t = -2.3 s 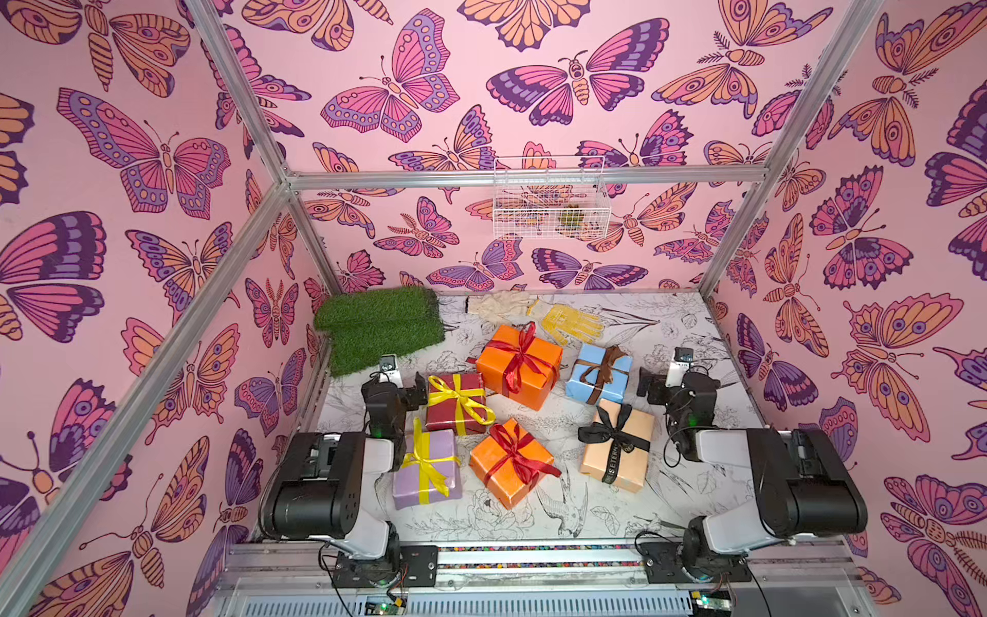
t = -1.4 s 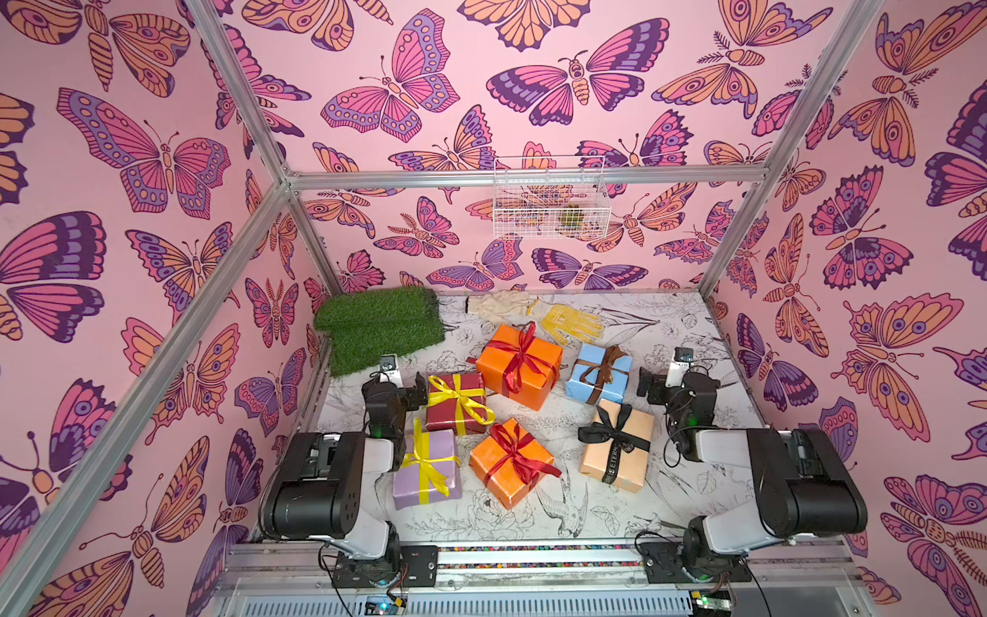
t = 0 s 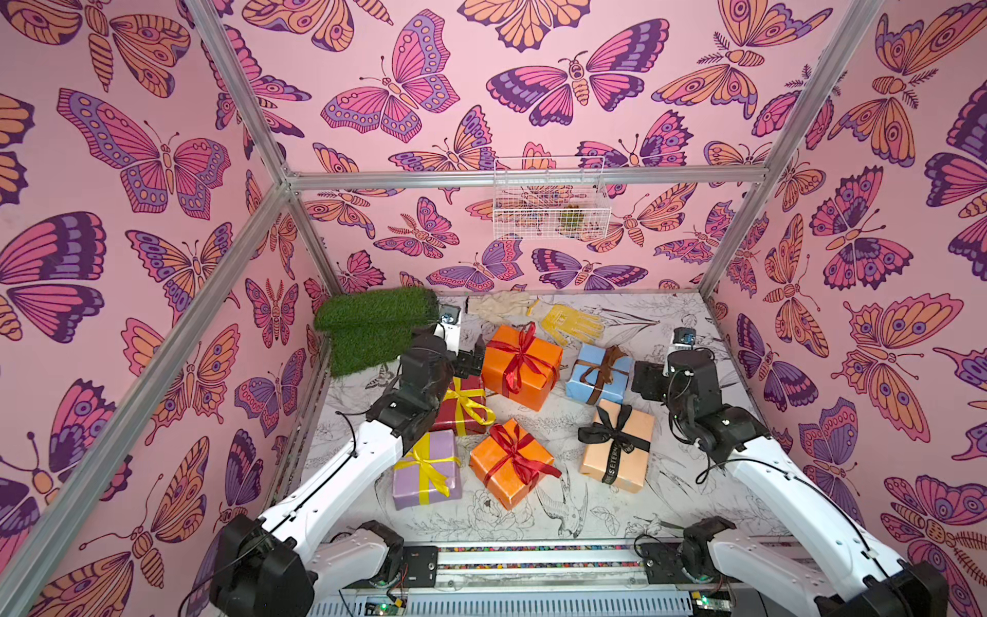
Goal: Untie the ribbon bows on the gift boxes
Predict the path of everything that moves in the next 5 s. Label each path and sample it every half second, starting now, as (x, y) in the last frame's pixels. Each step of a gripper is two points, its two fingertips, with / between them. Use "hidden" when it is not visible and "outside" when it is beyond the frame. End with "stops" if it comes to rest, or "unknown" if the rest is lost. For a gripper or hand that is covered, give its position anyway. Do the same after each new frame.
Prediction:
peach gift box: (617, 446) (617, 446) (609, 444) (592, 441) stops
black ribbon: (614, 438) (614, 438) (606, 437) (589, 434) stops
robot's left gripper: (436, 324)/(479, 335) (502, 349)/(541, 372) (532, 378)/(566, 402) (535, 393)/(565, 414) (549, 413)/(569, 425) (557, 417)/(573, 425) (557, 404)/(570, 408) (560, 411)/(571, 414) (555, 408)/(572, 413) (562, 412)/(573, 414) (569, 411)/(573, 412)
robot's right gripper: (636, 363)/(674, 368) (638, 419)/(666, 430) (622, 431)/(643, 440) (600, 427)/(616, 433) (609, 417)/(627, 420) (610, 427)/(625, 430) (606, 430)/(621, 432) (604, 428)/(618, 431) stops

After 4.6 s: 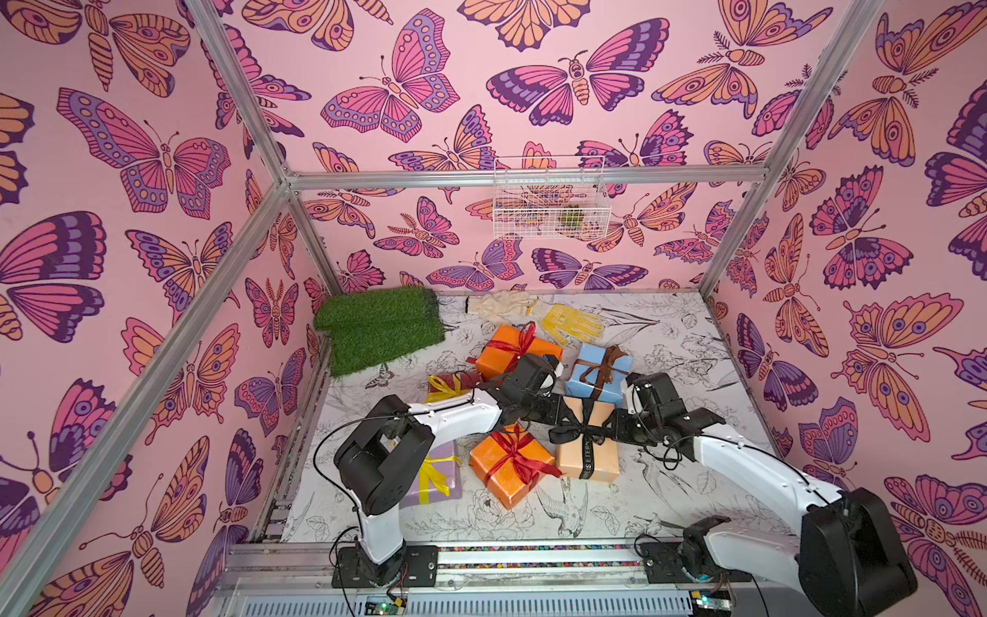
black ribbon: (586, 433) (586, 433) (582, 430) (572, 422) (568, 421) (564, 418) (559, 419) (557, 430) stops
robot's left gripper: (563, 412)/(571, 413) (571, 411)/(572, 412) (567, 397)/(568, 397) (561, 364)/(562, 364) (560, 352)/(560, 352) (563, 335)/(564, 336) (550, 334)/(551, 334) (536, 342)/(539, 343) (532, 368)/(550, 384) (545, 394)/(561, 402) (553, 400)/(570, 407)

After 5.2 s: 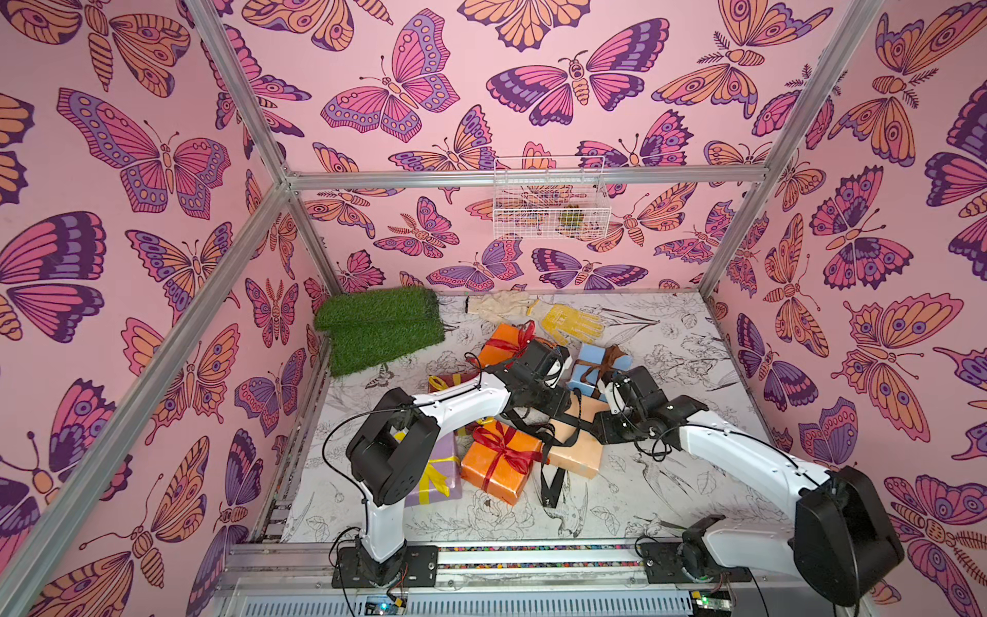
black ribbon: (554, 437) (552, 437) (551, 437) (550, 437) (550, 436) (556, 435) (562, 434) (576, 430) (590, 430) (596, 404) (600, 378)
robot's right gripper: (590, 431)/(605, 429) (586, 429)/(601, 424) (579, 426)/(593, 421) (574, 430)/(584, 426) (576, 430)/(580, 429) (578, 431)/(578, 430) (579, 417)/(579, 417) (583, 396)/(583, 396) (590, 371)/(590, 371) (605, 333)/(605, 333) (634, 290)/(634, 290)

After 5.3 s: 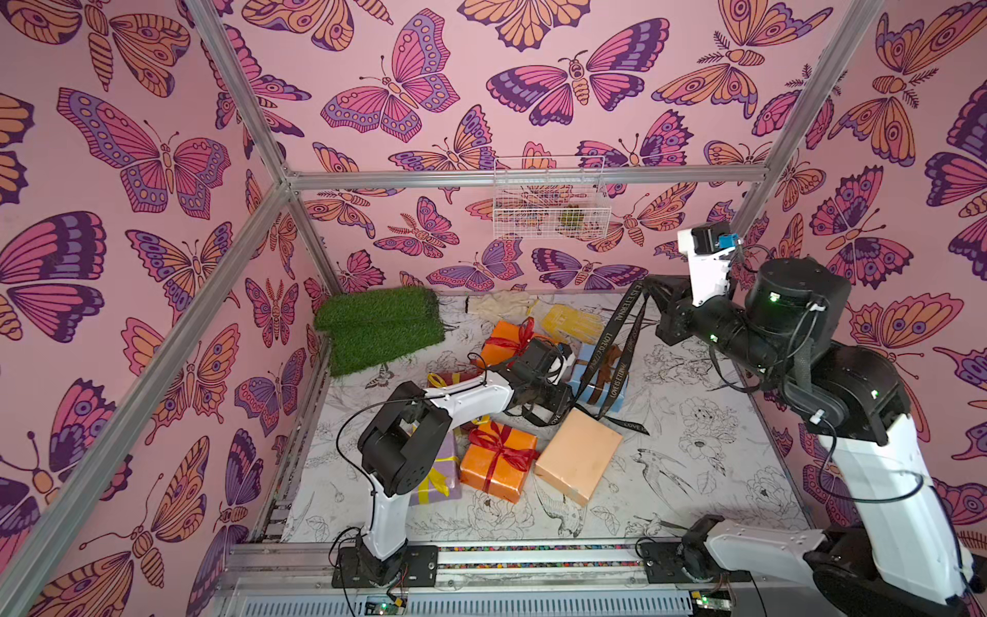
black ribbon: (603, 361) (654, 340) (705, 331) (742, 372) (711, 423) (706, 416) stops
blue gift box with brown ribbon: (600, 376) (600, 376) (600, 376) (600, 376) (600, 376) (600, 376) (599, 376) (599, 376) (582, 375) (554, 371) (544, 370)
large orange gift box with red ribbon: (517, 361) (517, 361) (517, 361) (517, 361) (517, 361) (517, 361) (517, 361) (517, 361) (505, 358) (487, 354) (480, 352)
robot's left gripper: (561, 396)/(575, 402) (561, 395)/(574, 401) (559, 395)/(573, 402) (557, 396)/(571, 402) (554, 382)/(572, 390) (557, 391)/(575, 400) (554, 401)/(572, 411) (546, 412)/(564, 422) stops
robot's right gripper: (644, 280)/(644, 279) (701, 233)/(701, 233) (833, 189)/(833, 189) (859, 201)/(859, 201) (734, 309)/(734, 309) (695, 341)/(695, 341) (673, 350)/(691, 358) (617, 356)/(634, 362) (606, 367)/(620, 374) (562, 367)/(575, 372) (593, 361)/(612, 364)

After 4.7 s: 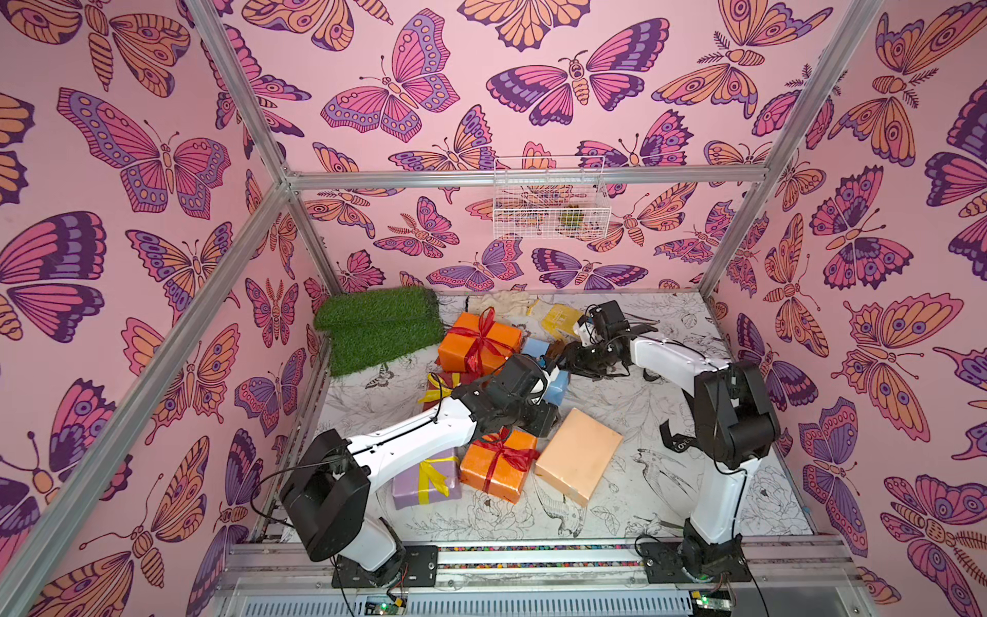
peach gift box: (578, 455) (578, 455) (577, 455) (581, 453) (589, 443) (604, 411) (618, 379) stops
robot's left gripper: (541, 410)/(560, 420) (542, 421)/(560, 430) (550, 425)/(567, 435) (557, 434)/(573, 442) (570, 426)/(585, 431) (585, 381)/(599, 384) (593, 377)/(607, 378) (594, 377)/(609, 379) (588, 369)/(606, 372) (509, 365)/(534, 369) (495, 383)/(520, 387)
robot's right gripper: (556, 365)/(570, 370) (596, 396)/(615, 398) (598, 443)/(620, 447) (591, 453)/(608, 459) (606, 431)/(621, 439) (616, 384)/(631, 390) (620, 356)/(634, 361) (622, 354)/(638, 359) (625, 354)/(643, 359) (571, 378)/(584, 378) (547, 336)/(561, 336)

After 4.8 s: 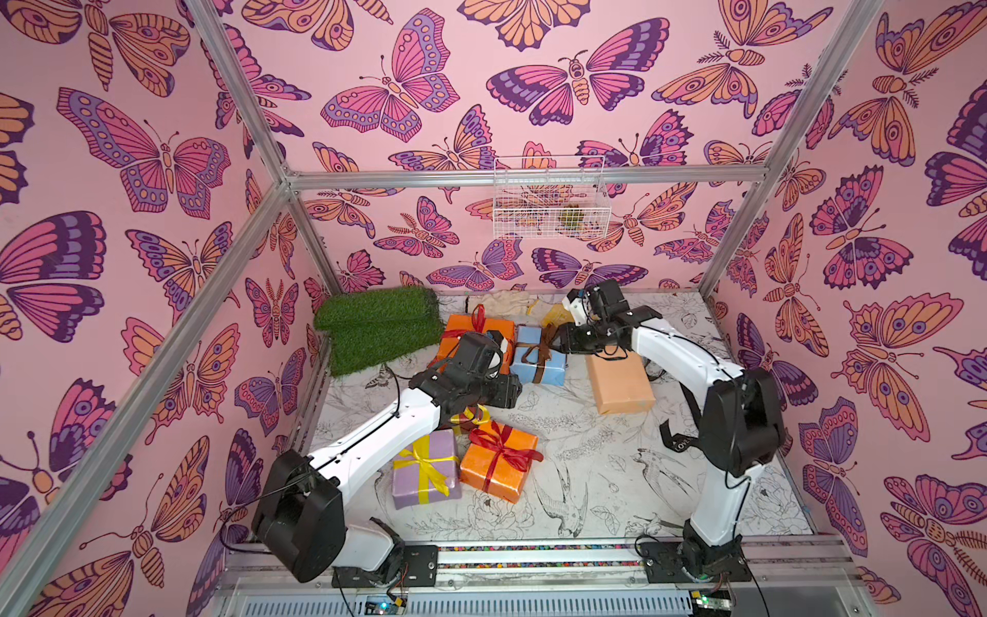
blue gift box with brown ribbon: (540, 355) (540, 356) (540, 356) (542, 379) (542, 393) (541, 393) (544, 397) stops
robot's left gripper: (497, 385)/(522, 389) (499, 381)/(522, 384) (498, 385)/(522, 389) (497, 386)/(520, 391) (508, 381)/(530, 386) (515, 370)/(535, 375) (523, 377)/(542, 382) (531, 380)/(549, 386) (537, 366)/(556, 372) stops
robot's right gripper: (549, 345)/(563, 346) (543, 323)/(557, 322) (538, 328)/(549, 327) (542, 360)/(549, 356) (561, 371)/(571, 366) (565, 377)/(573, 376) (568, 394)/(578, 391) (577, 390)/(587, 387) stops

